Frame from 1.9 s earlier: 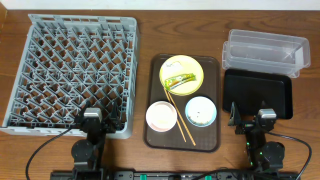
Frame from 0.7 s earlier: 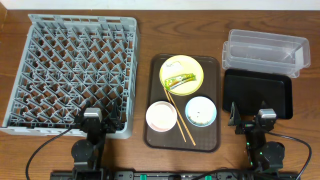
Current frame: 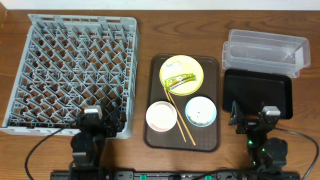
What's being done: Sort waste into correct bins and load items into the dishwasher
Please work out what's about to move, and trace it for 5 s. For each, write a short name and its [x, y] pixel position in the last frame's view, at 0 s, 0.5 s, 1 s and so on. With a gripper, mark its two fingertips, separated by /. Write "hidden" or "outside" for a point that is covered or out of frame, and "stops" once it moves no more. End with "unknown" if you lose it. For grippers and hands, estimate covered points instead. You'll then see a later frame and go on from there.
green-yellow snack wrapper: [180, 81] [180, 81] [180, 81] [180, 81] [180, 81] [179, 83] [181, 82] [202, 68] [245, 54] [254, 55] [255, 55]
left gripper: [87, 104]/[116, 104] [82, 109]/[113, 108] stops
right gripper: [234, 101]/[264, 102] [230, 87]/[260, 87] [215, 78]/[244, 78] [196, 67]/[225, 67] [175, 65]/[201, 70] [169, 78]/[186, 84] [177, 79]/[183, 82] [199, 63]/[204, 66] [244, 49]/[249, 51] [237, 43]/[256, 49] [179, 54]/[201, 57]

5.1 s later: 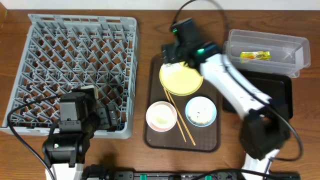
white paper napkin: [173, 67] hidden hidden hidden hidden [243, 53] hidden [243, 59] [243, 59] [243, 59] hidden
light blue bowl: [201, 111] [201, 111] [201, 111] [201, 111] [201, 111] [201, 111] [201, 111] [201, 111] [201, 111] [202, 111] [222, 98]
rice and food scraps: [201, 113] [201, 113] [201, 113] [201, 113] [201, 113] [201, 113] [201, 113] [201, 113] [201, 113] [201, 113] [222, 100]
right gripper: [165, 57]/[187, 60] [164, 66]/[181, 68] [168, 72]/[181, 74] [196, 62]/[207, 65] [223, 51]/[233, 56] [239, 52]/[254, 56] [229, 73]/[254, 74] [194, 106]/[212, 104] [184, 118]/[197, 113] [185, 118]/[193, 114] [211, 98]/[217, 97]

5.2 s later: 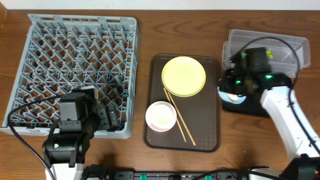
light blue bowl: [232, 91] [234, 86] [240, 86] [250, 86] [262, 87] [242, 80] [222, 73] [202, 66] [194, 72] [187, 77] [189, 80]
rice and food scraps: [233, 93] [239, 94] [243, 99] [244, 99] [249, 98] stops
right gripper: [224, 87]/[230, 89] [227, 79]/[233, 83] [239, 77]/[244, 81] [252, 77]/[256, 81] [266, 78]/[269, 83] [242, 77]/[246, 80] [218, 76]/[223, 78] [194, 75]/[199, 75] [184, 83]/[191, 82] [175, 93]/[183, 91] [167, 104]/[177, 106]

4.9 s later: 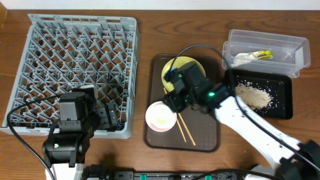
white cup: [162, 116] [166, 109] [168, 97] [168, 82] [167, 78] [168, 80] [169, 79] [169, 78] [169, 78] [161, 75] [147, 69]
left gripper: [82, 107]/[113, 107] [84, 106]/[114, 105] [103, 99]/[126, 102] [136, 85]/[145, 96] [157, 76]/[163, 93] [165, 72]/[171, 90] [167, 71]/[174, 88] [167, 70]/[174, 86] [167, 70]/[174, 86] [159, 68]/[166, 82] [144, 62]/[151, 74]
right gripper: [166, 105]/[177, 106] [170, 104]/[177, 106] [173, 95]/[178, 95] [177, 79]/[179, 76] [180, 74]/[181, 69] [182, 75]/[183, 70] [183, 74]/[183, 68] [182, 73]/[183, 67] [183, 73]/[184, 66] [182, 73]/[184, 66] [180, 73]/[184, 68]

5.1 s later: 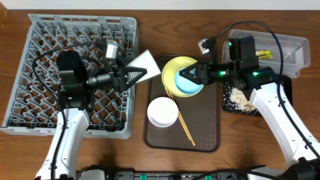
white cup: [143, 67] [125, 68] [106, 87] [98, 101] [103, 105] stops
left gripper: [139, 60]/[147, 71] [121, 62]/[129, 71] [103, 81]/[112, 91] [94, 94]/[104, 102] [96, 98]/[109, 102] [110, 94]/[135, 98] [161, 107]/[178, 120] [168, 116]/[175, 125] [169, 116]/[174, 121] [166, 111]/[174, 119] [168, 113]/[177, 124]
right gripper: [179, 73]/[184, 69] [191, 76]/[195, 72] [213, 79]/[217, 75] [227, 80]/[230, 76] [226, 82]/[230, 78] [231, 84]/[239, 79] [240, 86]/[250, 84] [240, 87]/[251, 85] stops

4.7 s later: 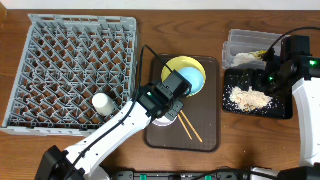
pale pink bowl: [162, 111] [162, 110] [159, 107] [152, 88] [127, 73] [116, 64] [109, 61] [104, 70] [101, 72] stops
left gripper: [164, 109]/[173, 118] [170, 116]/[179, 127] [168, 116]/[174, 122] [161, 98]/[166, 103] [132, 69]/[137, 77] [117, 55]/[121, 61] [106, 52]/[110, 56] [95, 57]/[96, 63] [95, 50]/[100, 60] [116, 54]/[123, 66] [149, 68]/[158, 79]
right gripper: [240, 87]/[252, 86] [240, 88]/[253, 87] [240, 88]/[253, 87] [240, 88]/[253, 87] [240, 88]/[254, 88] [240, 89]/[254, 88] [240, 89]/[255, 89] [240, 89]/[255, 89] [241, 91]/[257, 91] [245, 92]/[261, 92] [251, 93]/[268, 93]

